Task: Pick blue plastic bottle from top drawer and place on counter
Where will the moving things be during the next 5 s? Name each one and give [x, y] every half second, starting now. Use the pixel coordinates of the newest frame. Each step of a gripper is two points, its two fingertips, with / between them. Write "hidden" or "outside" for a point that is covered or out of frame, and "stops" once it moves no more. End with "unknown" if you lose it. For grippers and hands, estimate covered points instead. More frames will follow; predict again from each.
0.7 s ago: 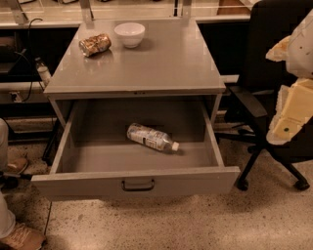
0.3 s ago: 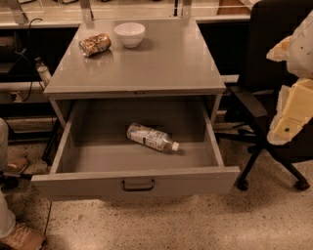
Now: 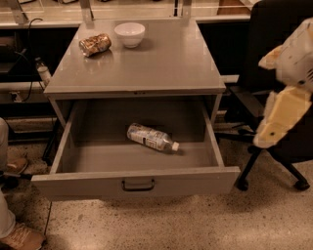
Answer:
robot gripper with yellow fingers: [260, 144]/[261, 63] [217, 156]/[232, 97] [197, 159]/[217, 107] [188, 156]/[208, 106] [179, 153]/[200, 104] [165, 152]/[187, 109] [151, 150]/[175, 113] [141, 150]/[165, 117] [140, 151]/[161, 120] [139, 150]/[157, 124] [141, 146]/[154, 129]

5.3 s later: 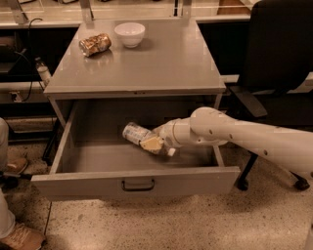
clear plastic bottle with blue-white label: [148, 140] [157, 134] [180, 127] [197, 120] [198, 114] [201, 93] [197, 78] [188, 70] [177, 68] [168, 63] [162, 62]
robot gripper with yellow fingers: [142, 145]/[152, 132] [153, 141]/[162, 126] [177, 136]/[184, 116] [194, 132]/[201, 108] [194, 125]/[201, 102] [195, 100]/[204, 81] [191, 83]/[200, 67] [183, 74]/[191, 60] [171, 71]/[179, 59] [162, 67]/[169, 54] [157, 66]/[164, 52]

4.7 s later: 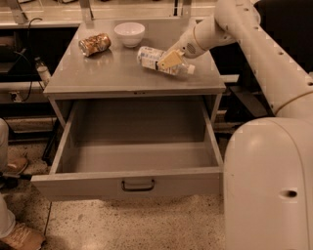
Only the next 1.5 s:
clear plastic bottle with blue-white label: [165, 62] [160, 62] [156, 63] [153, 63]
robot gripper with yellow fingers: [159, 65]/[166, 53] [155, 67]/[163, 51] [152, 69]/[161, 50] [149, 71]/[159, 49]

